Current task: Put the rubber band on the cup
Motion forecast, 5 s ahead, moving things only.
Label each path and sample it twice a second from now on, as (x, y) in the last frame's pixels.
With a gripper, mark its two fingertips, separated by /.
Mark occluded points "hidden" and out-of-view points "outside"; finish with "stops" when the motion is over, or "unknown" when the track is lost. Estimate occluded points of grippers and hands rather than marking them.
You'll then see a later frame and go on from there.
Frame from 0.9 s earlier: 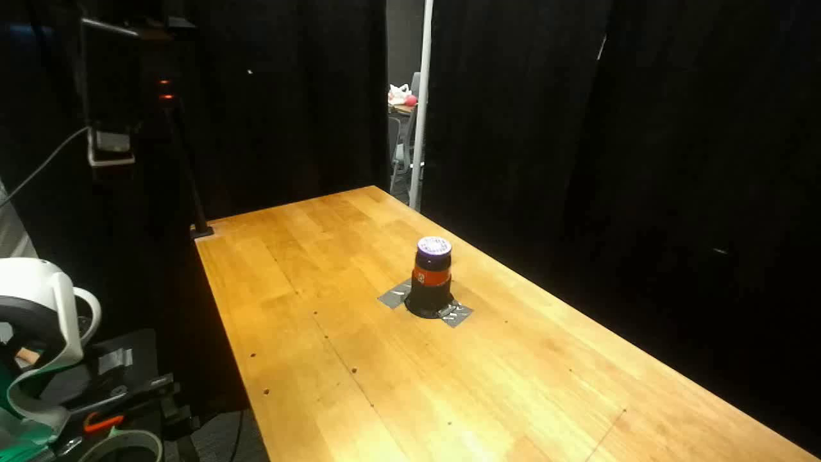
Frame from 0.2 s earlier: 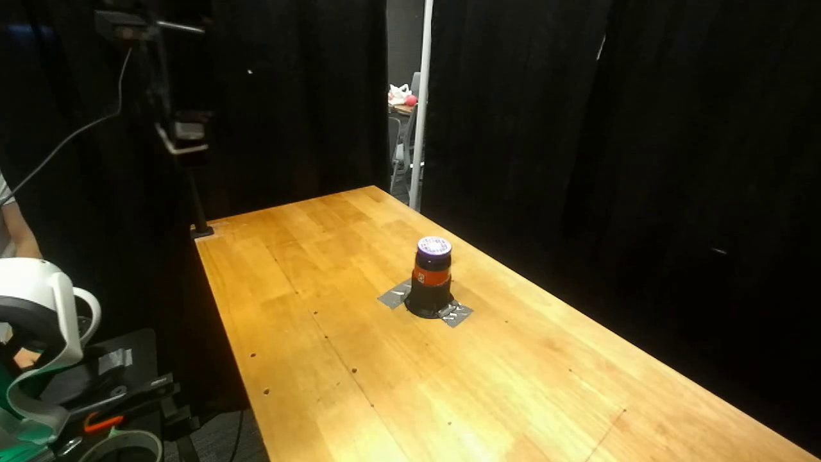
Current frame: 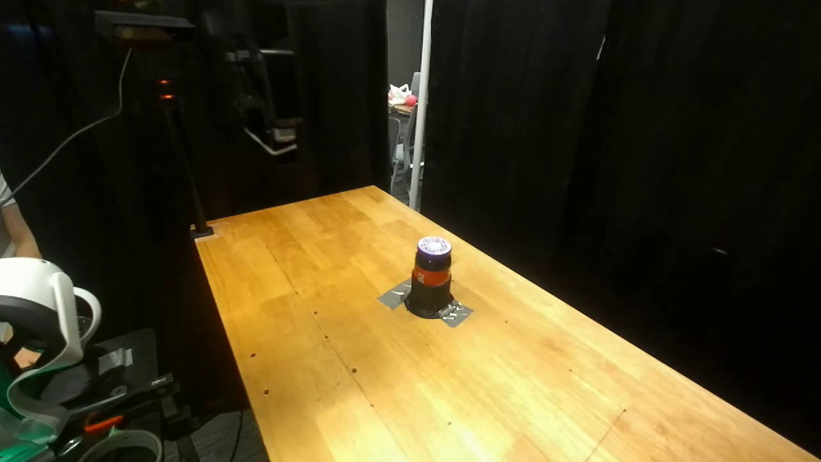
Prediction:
thin rubber band: (271, 141) (387, 181) (435, 205) (448, 231) (449, 246) (439, 253) (422, 260) (416, 266) (430, 268) stops
gripper: (285, 163)/(260, 148) (409, 195)/(379, 182) (449, 221)/(422, 208) (459, 242)/(435, 226) (460, 263)/(437, 244) (449, 271)/(428, 250) (432, 270)/(410, 247) (408, 289)/(389, 265) (400, 280)/(393, 270) (399, 273)/(397, 271) (398, 264)/(397, 261)

